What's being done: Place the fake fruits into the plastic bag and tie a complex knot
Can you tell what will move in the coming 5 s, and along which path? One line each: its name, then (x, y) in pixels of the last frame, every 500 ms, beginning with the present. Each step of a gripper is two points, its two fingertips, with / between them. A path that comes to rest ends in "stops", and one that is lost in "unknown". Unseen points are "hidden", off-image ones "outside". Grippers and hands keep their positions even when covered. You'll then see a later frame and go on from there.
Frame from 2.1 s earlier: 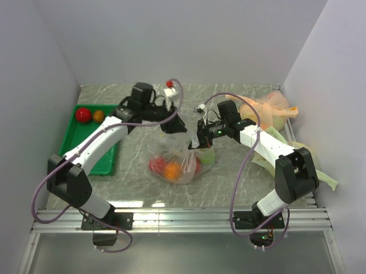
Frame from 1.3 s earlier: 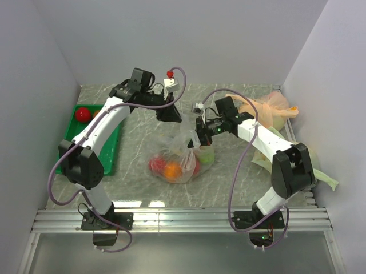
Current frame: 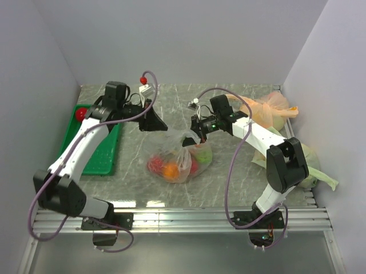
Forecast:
clear plastic bag of fake fruits: (178, 156) (178, 158) (178, 158) (182, 149) (184, 154) (184, 155) (184, 152) (183, 155) stops
robot's left gripper: (167, 128)/(167, 128) (182, 156)/(182, 156) (182, 148)/(182, 148) (183, 129)/(183, 129) (183, 153)/(183, 153) (184, 147)/(184, 147) (181, 145)/(181, 145) (180, 153)/(180, 153) (176, 150)/(176, 150) (181, 153)/(181, 153) (182, 155)/(182, 155)
robot's right gripper: (183, 145)/(183, 145) (182, 146)/(182, 146) (186, 150)/(186, 150) (189, 134)/(189, 134) (186, 143)/(186, 143) (187, 142)/(188, 143) (191, 142)/(197, 140) (183, 146)/(188, 137) (178, 142)/(178, 142) (181, 145)/(181, 145) (189, 143)/(193, 144)

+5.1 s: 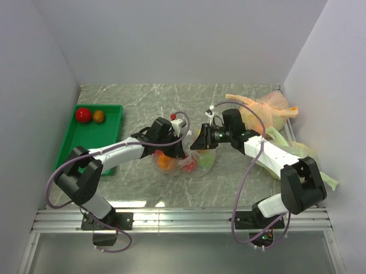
robot's left gripper: (185, 156)/(185, 156) (191, 152)/(191, 152) (189, 144)/(189, 144) (189, 146)/(189, 146) (191, 144)/(191, 144) (189, 147)/(189, 147) (188, 146)/(188, 146) (189, 144)/(189, 144) (188, 142)/(188, 142) (187, 147)/(187, 147) (188, 147)/(188, 147)
robot's right gripper: (190, 148)/(193, 148) (182, 156)/(182, 156) (189, 137)/(190, 137) (195, 140)/(199, 139) (183, 146)/(192, 146) (182, 150)/(191, 148) (189, 141)/(195, 138) (178, 154)/(180, 154) (176, 149)/(183, 148) (197, 141)/(198, 141) (176, 143)/(182, 142)

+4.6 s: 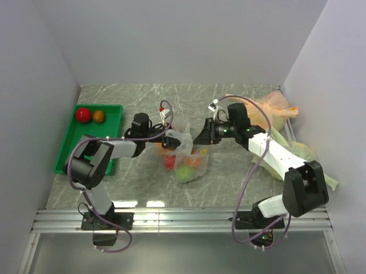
robot's left gripper: (187, 147)/(187, 147) (189, 146)/(189, 146) (188, 146)/(188, 146) (188, 147)/(188, 147) (192, 147)/(192, 147) (192, 142)/(192, 142) (192, 142)/(192, 142) (192, 142)/(192, 142) (195, 144)/(195, 144) (196, 146)/(196, 146) (198, 146)/(198, 146)
robot's right gripper: (193, 142)/(195, 142) (174, 142)/(181, 141) (182, 143)/(189, 141) (181, 147)/(183, 147) (170, 143)/(170, 143) (178, 150)/(181, 148) (197, 135)/(199, 135) (184, 142)/(190, 140) (178, 143)/(184, 143) stops

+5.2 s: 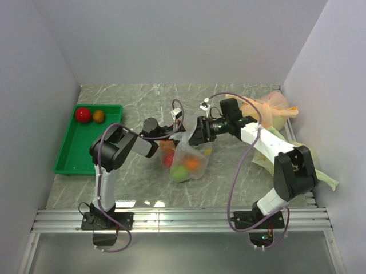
robot's left gripper: (198, 144)/(198, 144) (199, 143)/(199, 143) (200, 144)/(200, 144) (201, 144)/(201, 144) (200, 145)/(200, 145) (198, 145)/(198, 145) (199, 144)/(199, 144) (200, 145)/(200, 145) (196, 146)/(196, 145) (168, 124)/(169, 127) (161, 134)/(163, 144)
robot's right gripper: (187, 144)/(192, 143) (201, 145)/(202, 145) (200, 142)/(202, 142) (199, 142)/(201, 142) (200, 142)/(200, 142) (201, 142)/(201, 142) (199, 144)/(200, 144) (198, 145)/(200, 145) (199, 144)/(199, 144) (201, 140)/(201, 140) (200, 143)/(200, 143)

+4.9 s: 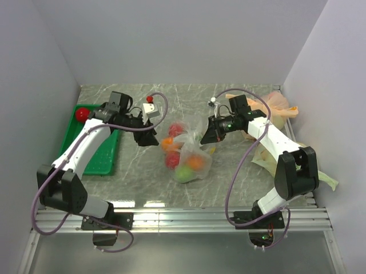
clear plastic bag of fake fruits: (187, 152) (188, 152) (188, 150) (188, 147) (186, 149) (184, 151) (184, 151) (183, 147) (181, 145) (183, 133) (188, 132)
robot's left gripper: (157, 134)/(159, 144) (175, 135)/(177, 145) (171, 138)/(171, 138) (149, 135)/(149, 135) (144, 136)/(148, 142) (147, 133)/(151, 144) (153, 141)/(156, 151) (154, 144)/(154, 144) (146, 135)/(146, 135) (150, 120)/(150, 120) (156, 130)/(156, 130)
robot's right gripper: (200, 143)/(200, 143) (200, 142)/(200, 142) (206, 143)/(206, 143) (226, 132)/(226, 132) (219, 143)/(223, 139) (213, 150)/(218, 136) (208, 149)/(208, 146) (212, 143)/(212, 143) (218, 136)/(218, 136) (221, 121)/(221, 121) (222, 131)/(222, 131)

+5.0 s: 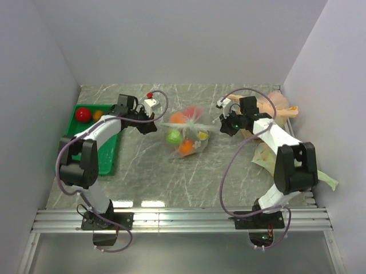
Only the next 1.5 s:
robot's left gripper: (155, 129)/(155, 129) (134, 116)/(147, 123) (115, 105)/(133, 108) (114, 130)/(132, 132)
robot's right gripper: (223, 131)/(223, 131) (230, 130)/(244, 122) (225, 121)/(240, 117) (221, 142)/(236, 140)

